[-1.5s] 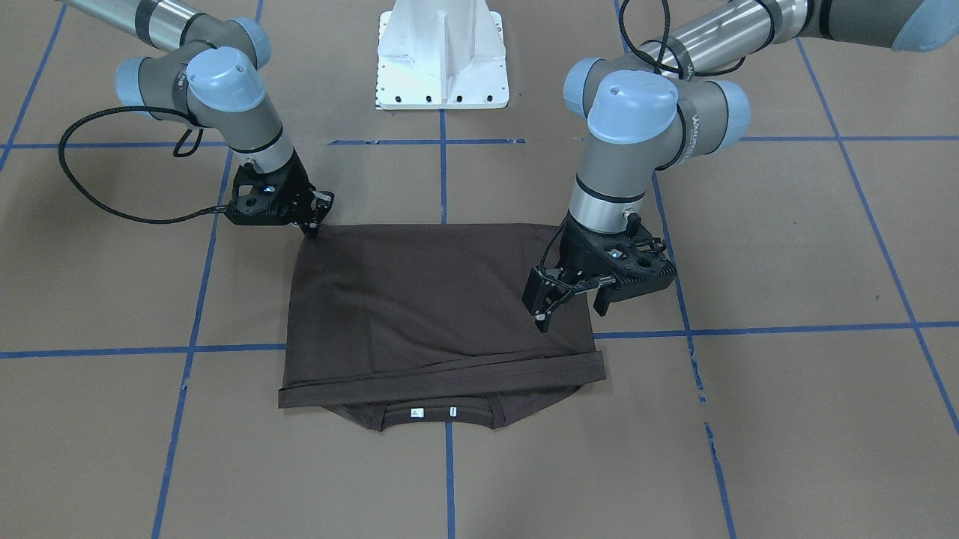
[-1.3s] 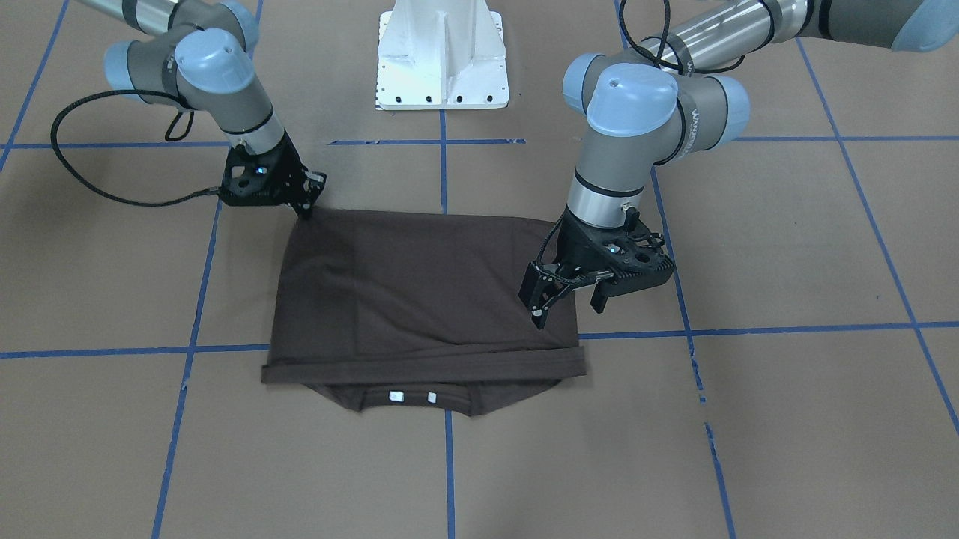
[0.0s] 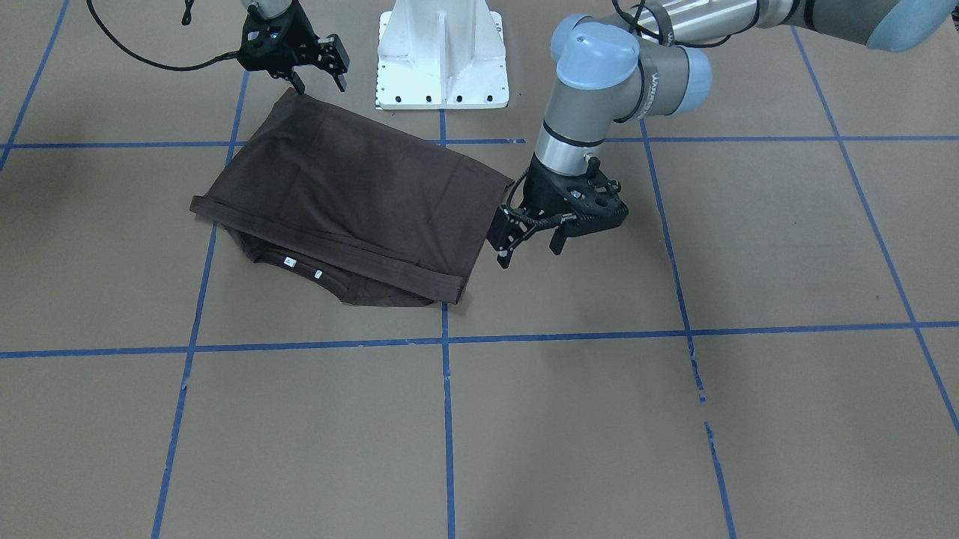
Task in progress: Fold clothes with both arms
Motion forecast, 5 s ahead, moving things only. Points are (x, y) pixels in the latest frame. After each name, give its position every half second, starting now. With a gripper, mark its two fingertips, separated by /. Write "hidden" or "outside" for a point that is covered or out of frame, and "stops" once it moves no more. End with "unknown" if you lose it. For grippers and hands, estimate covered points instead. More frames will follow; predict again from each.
dark brown T-shirt: (352, 202) (352, 202) (352, 202) (361, 206) (378, 215) (395, 223) (411, 254) (428, 286) (444, 318) stops
robot's left gripper: (545, 235)/(500, 248) (519, 189)/(485, 204) (511, 176)/(482, 190) (505, 180)/(489, 188) (509, 189)/(508, 190) (545, 243)/(545, 243) (550, 352)/(549, 352) (529, 415)/(529, 415) (534, 429)/(534, 429) (540, 430)/(527, 435) (573, 386)/(520, 401)
robot's right gripper: (355, 97)/(313, 102) (371, 111)/(326, 118) (371, 115)/(326, 123) (368, 117)/(324, 124) (366, 119)/(321, 125) (365, 124)/(320, 130) (365, 128)/(320, 133) (364, 131)/(320, 136) (364, 133)/(320, 138) (366, 139)/(321, 143) (375, 173)/(327, 175)

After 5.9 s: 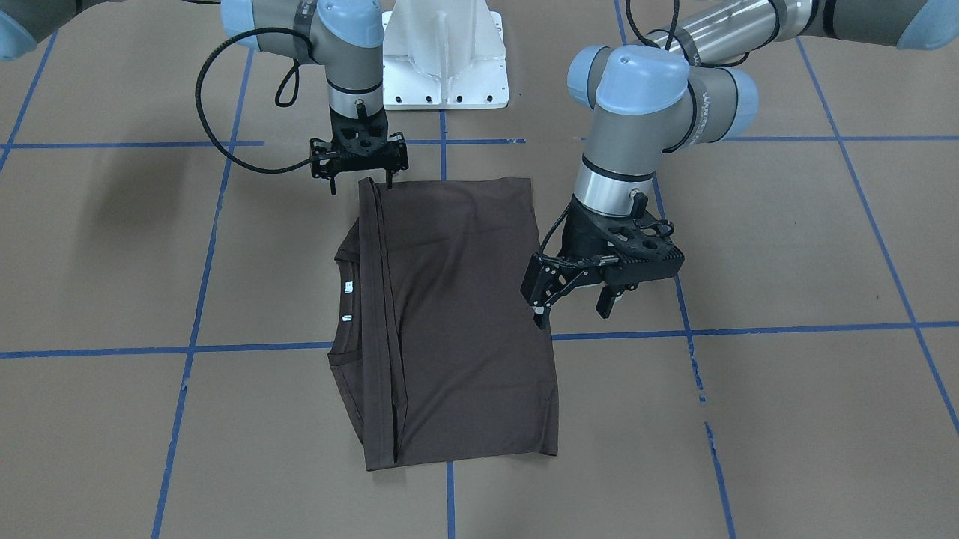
robot's right gripper: (387, 187)/(336, 193) (389, 185)/(340, 191) (381, 190)/(333, 196) (374, 195)/(326, 200) (365, 203)/(316, 207) (338, 214)/(287, 218) (325, 222)/(271, 227) (384, 277)/(328, 284) (386, 322)/(329, 328) (377, 327)/(321, 333) (321, 350)/(263, 359)

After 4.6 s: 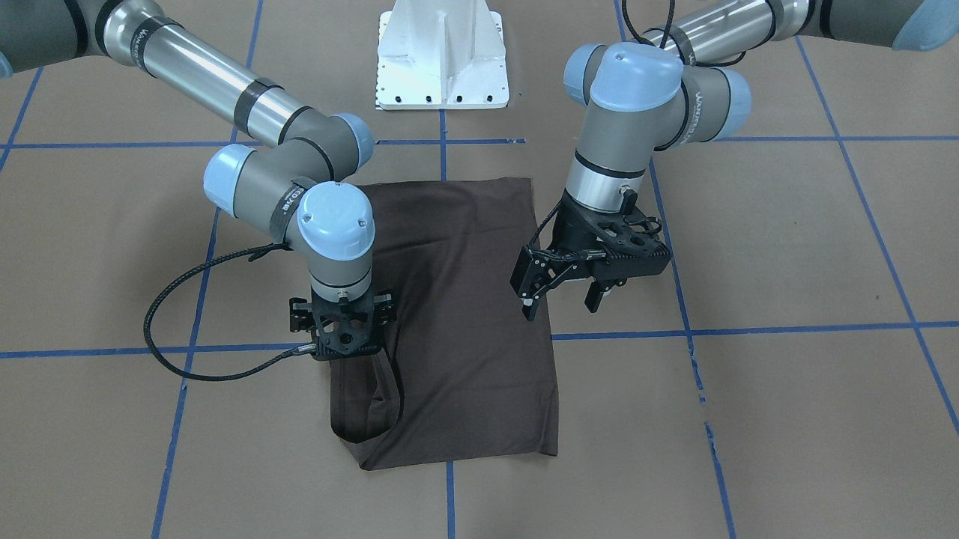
robot's left gripper: (587, 310)/(529, 317) (584, 309)/(525, 315) (579, 306)/(520, 311) (581, 302)/(522, 305) (626, 275)/(564, 271) (635, 262)/(572, 257) (634, 261)/(571, 256) (632, 260)/(569, 255) (630, 261)/(568, 256) stops
robot's right gripper: (372, 330)/(316, 336) (306, 355)/(246, 365) (313, 361)/(248, 374) (348, 395)/(283, 408) (383, 411)/(321, 425) (418, 404)/(358, 416) (422, 409)/(363, 420) (401, 425)/(341, 434) (376, 447)/(314, 454) (354, 454)/(292, 462) (332, 464)/(268, 476)

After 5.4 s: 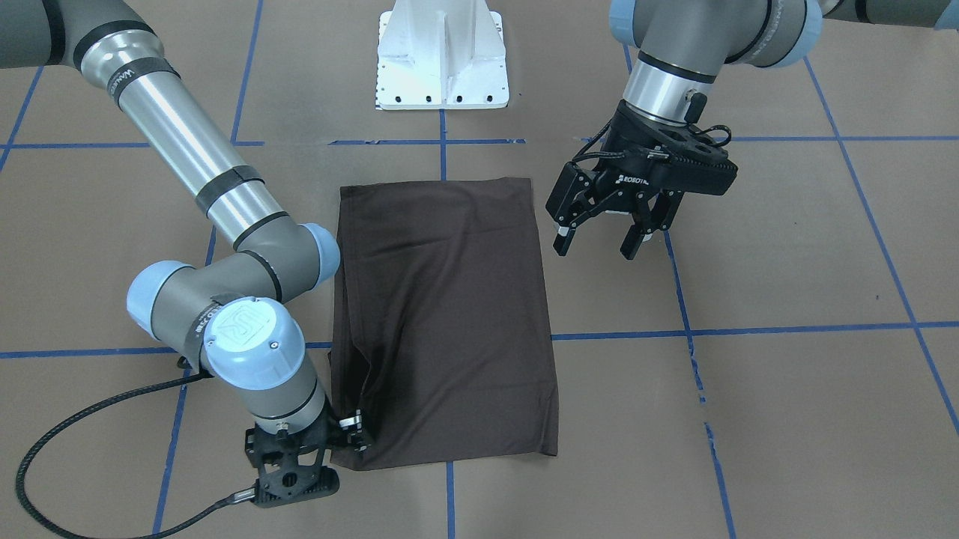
robot's left gripper: (623, 257)/(561, 253) (622, 256)/(560, 252) (620, 255)/(558, 250) (617, 254)/(555, 249) (613, 250)/(551, 244) (569, 197)/(518, 197) (536, 169)/(497, 179) (535, 178)/(503, 191) (537, 182)/(507, 194) (533, 183)/(507, 194) (518, 189)/(517, 190)
robot's right gripper: (355, 456)/(291, 469) (391, 421)/(331, 433) (370, 413)/(309, 425) (328, 416)/(266, 429) (331, 411)/(266, 425) (331, 319)/(270, 330) (304, 263)/(247, 269) (311, 252)/(255, 258) stops

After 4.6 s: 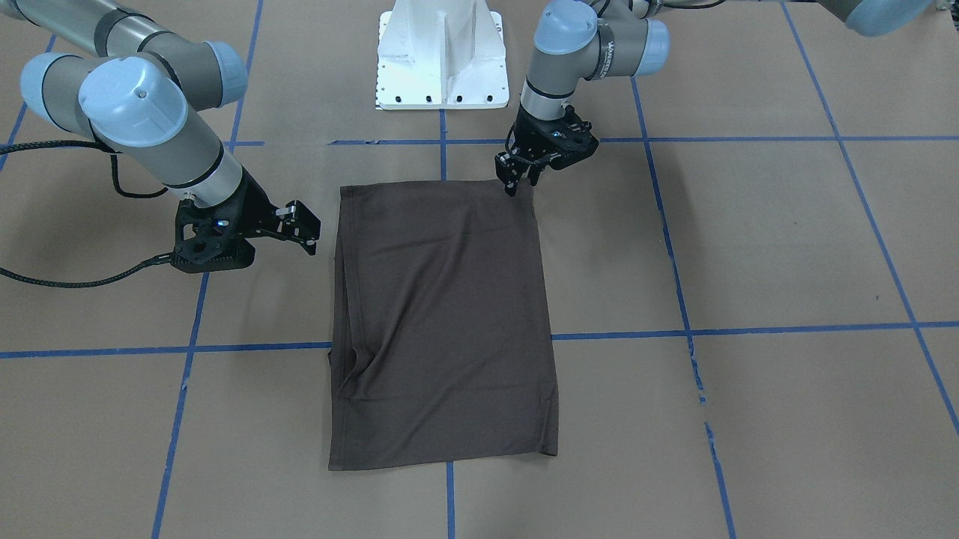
dark brown T-shirt: (441, 325) (441, 324) (441, 323) (441, 322) (441, 321) (441, 321) (441, 320) (440, 319) (439, 317) (437, 314) (435, 294)
robot's left gripper: (531, 184)/(509, 194) (517, 188)/(516, 189) (511, 180)/(509, 180) (508, 178)/(506, 179) (504, 177)/(503, 178) (501, 176)/(500, 177) stops
robot's right gripper: (312, 251)/(256, 257) (314, 250)/(258, 256) (353, 234)/(303, 228) (382, 215)/(341, 197) (380, 205)/(342, 183) (382, 201)/(345, 179) (381, 199)/(344, 178) (379, 199)/(346, 180) (380, 198)/(350, 181) (378, 195)/(364, 187) (375, 191)/(373, 189)

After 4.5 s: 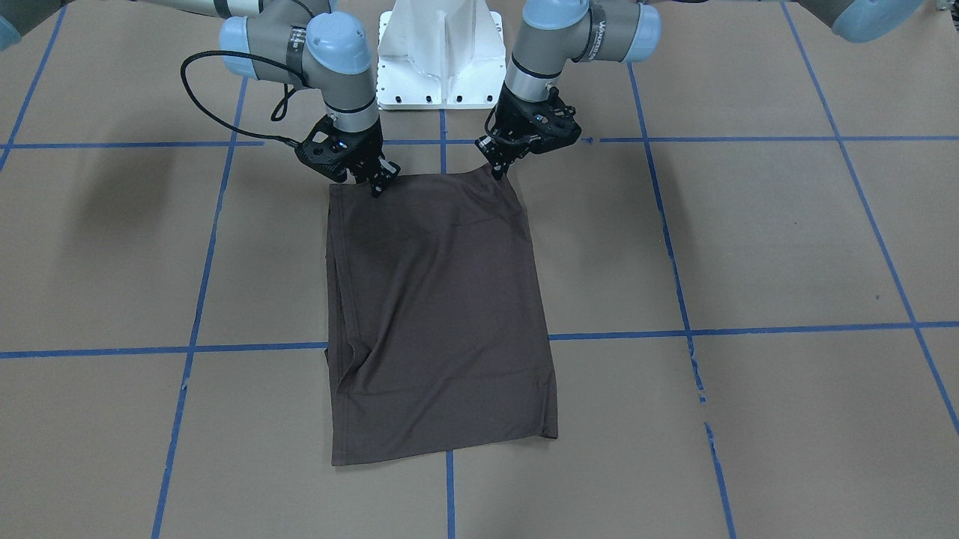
dark brown T-shirt: (437, 316) (435, 296) (433, 275) (434, 246) (439, 229) (441, 255) (440, 282) (439, 290) stops
robot's left gripper: (498, 178)/(496, 178) (495, 176)/(494, 177) (492, 159)/(490, 159) (481, 90)/(479, 90) (487, 91)/(486, 92) (511, 168)/(510, 168) (523, 246)/(522, 246) (534, 278)/(532, 278) (560, 306)/(541, 313) (603, 323)/(554, 336) (713, 301)/(656, 302)
robot's right gripper: (379, 196)/(362, 187) (375, 191)/(372, 190) (376, 167)/(374, 166) (376, 118)/(373, 117) (376, 132)/(374, 131) (378, 205)/(375, 204) (390, 296)/(387, 294) (382, 314)/(379, 312) (405, 348)/(377, 328) (402, 358)/(357, 331) (256, 350)/(195, 334)

